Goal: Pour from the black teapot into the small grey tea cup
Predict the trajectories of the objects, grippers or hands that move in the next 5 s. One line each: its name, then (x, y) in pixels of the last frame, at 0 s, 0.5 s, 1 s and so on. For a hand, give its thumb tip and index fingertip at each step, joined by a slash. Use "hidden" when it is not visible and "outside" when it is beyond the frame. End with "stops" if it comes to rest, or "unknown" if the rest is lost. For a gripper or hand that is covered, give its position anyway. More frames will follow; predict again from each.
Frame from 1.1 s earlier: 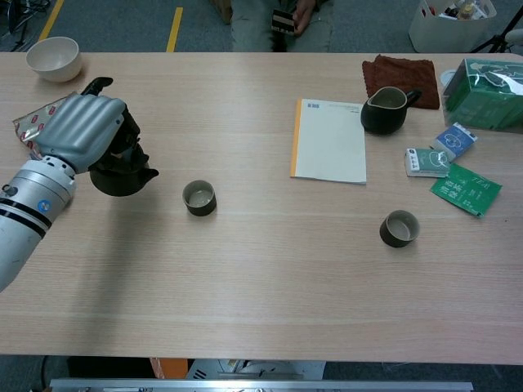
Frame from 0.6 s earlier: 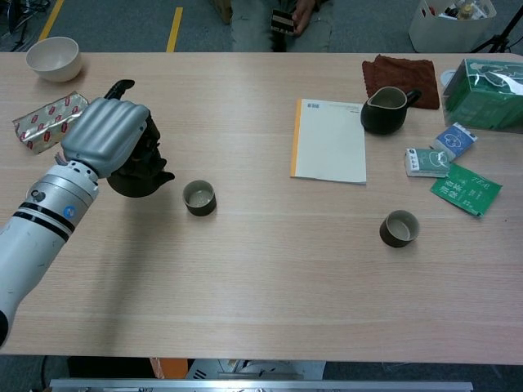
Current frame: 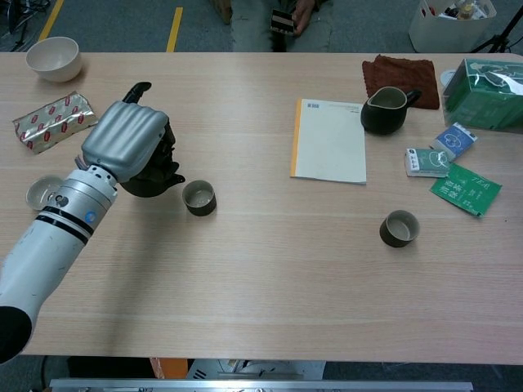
black teapot: (150, 163) (156, 162) (159, 164) (156, 161) (154, 160) (153, 162) (150, 167) (140, 162) (123, 168) (123, 177) (122, 178)
five-fingered robot hand: (178, 165)/(167, 154) (183, 168)/(173, 156) (186, 171)/(177, 158) (182, 169)/(174, 156) (180, 168)/(172, 155) (179, 168)/(170, 156) (177, 168)/(165, 156) (156, 157)/(143, 149) (137, 164)/(124, 156) (133, 171)/(122, 163) (129, 170)/(119, 164)

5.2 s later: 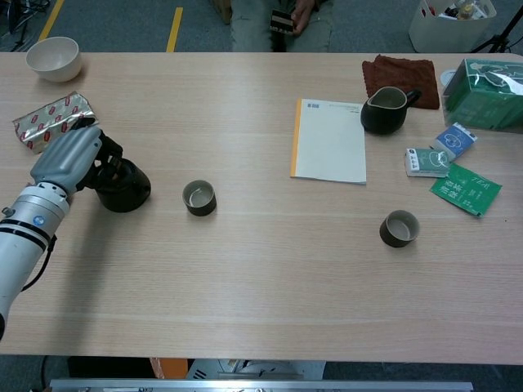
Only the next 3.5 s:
five-fingered robot hand: (127, 169)/(117, 164) (127, 169)/(119, 163) (135, 166)/(127, 159) (134, 160)/(128, 131) (115, 154)/(112, 101) (37, 158)/(38, 88) outside outside
human hand on the left: outside outside outside outside outside outside (282, 7)/(277, 19) (289, 15)/(291, 29)

